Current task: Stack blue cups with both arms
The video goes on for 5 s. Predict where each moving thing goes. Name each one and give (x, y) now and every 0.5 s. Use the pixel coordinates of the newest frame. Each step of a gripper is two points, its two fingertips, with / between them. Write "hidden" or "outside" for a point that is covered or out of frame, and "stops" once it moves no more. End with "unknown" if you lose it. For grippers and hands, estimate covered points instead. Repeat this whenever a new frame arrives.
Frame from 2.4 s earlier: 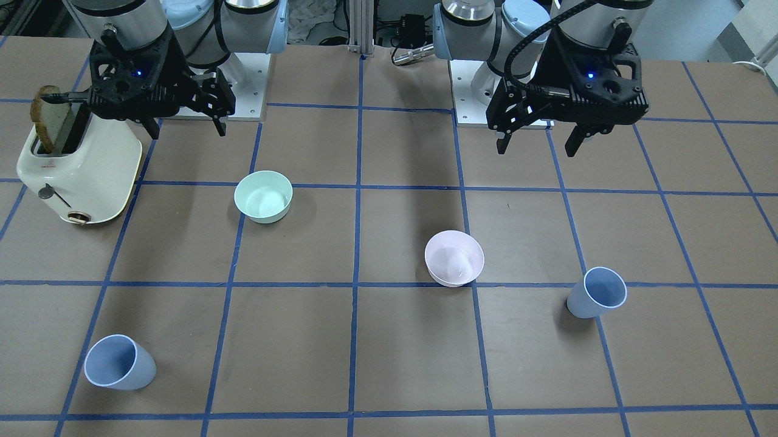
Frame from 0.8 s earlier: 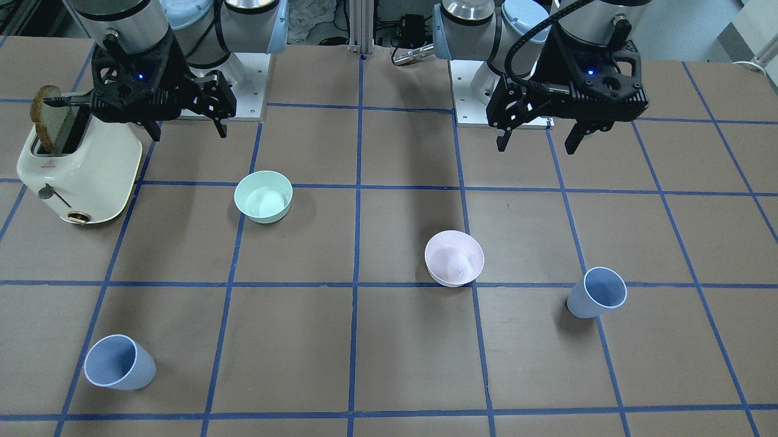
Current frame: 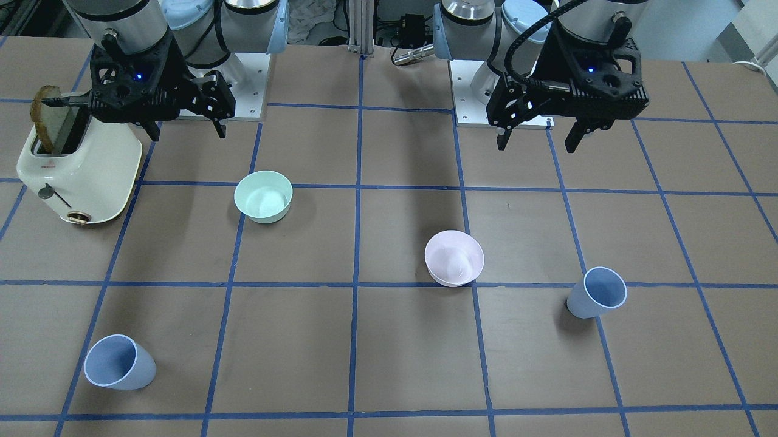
blue cup: (597, 293) (597, 293) (597, 293) (597, 293) (597, 293) (597, 293) (593, 297) (588, 303) (564, 313) (466, 336) (408, 351)
robot's left gripper: (564, 150)/(501, 147) (569, 149)/(507, 145) (605, 224)/(547, 220) (618, 286)/(567, 285) (609, 301)/(563, 300) (603, 299)/(560, 299) (589, 296)/(569, 295) (590, 300)/(588, 301) (554, 313)/(551, 313) (453, 337)/(451, 338) (361, 335)/(359, 336)
robot's right gripper: (222, 136)/(162, 139) (223, 137)/(162, 140) (224, 137)/(164, 140) (224, 137)/(164, 140) (225, 137)/(164, 140) (225, 137)/(165, 140) (214, 157)/(153, 159) (142, 218)/(80, 217) (104, 293)/(39, 296) (96, 351)/(33, 360) (110, 360)/(51, 370)

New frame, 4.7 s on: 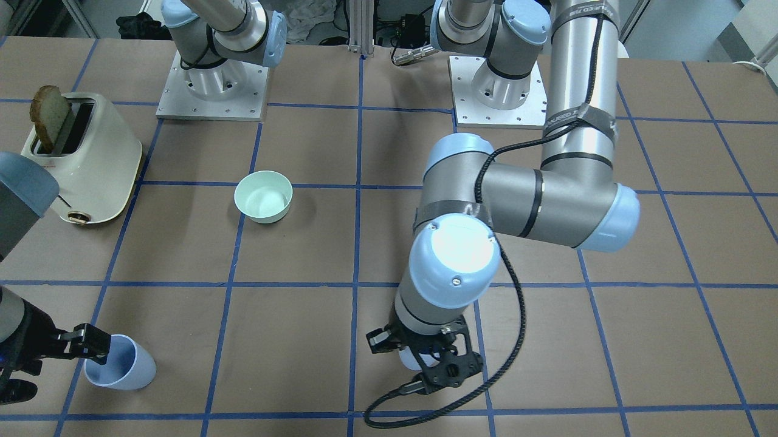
blue cup: (419, 347) (397, 354) (374, 361) (352, 367) stops
blue cup: (119, 363) (118, 363) (118, 363) (117, 363) (111, 362) (172, 350) (249, 335) (324, 321) (337, 335) (351, 349) (353, 353)
robot's left gripper: (404, 342)/(402, 343) (347, 338)/(344, 339) (339, 356)/(337, 356) (341, 359)/(331, 362) (391, 318)/(337, 334) (473, 183)/(414, 193) (502, 97)/(448, 105) (513, 143)/(457, 148) (521, 159)/(462, 162) stops
robot's right gripper: (102, 359)/(41, 368) (116, 360)/(59, 369) (124, 362)/(71, 371) (106, 369)/(95, 371) (92, 366)/(90, 366) (149, 349)/(147, 349) (258, 325)/(255, 324) (303, 323)/(300, 323) (318, 343)/(315, 343) (332, 352)/(329, 351) (330, 353)/(328, 352)

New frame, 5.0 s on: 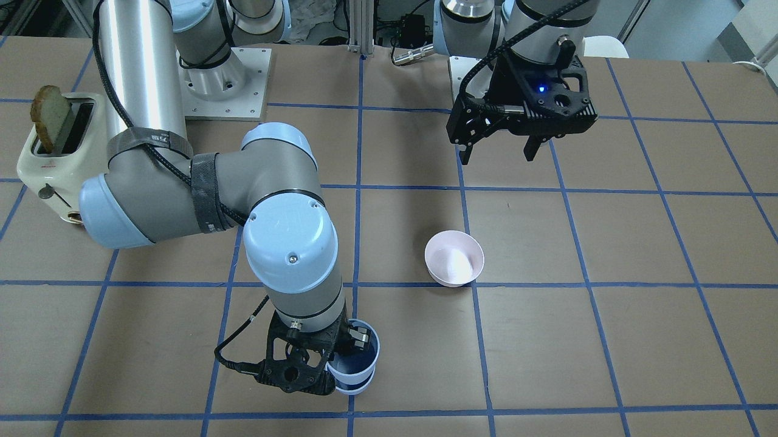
robot's right gripper: (330, 353)/(328, 352) (327, 353)/(325, 352) (344, 356)/(308, 350) (319, 335)/(259, 322) (249, 256)/(183, 244) (233, 189)/(169, 182) (226, 176)/(164, 169) (213, 171)/(149, 163) (212, 165)/(148, 158) (203, 161)/(140, 154) (201, 166)/(137, 160)

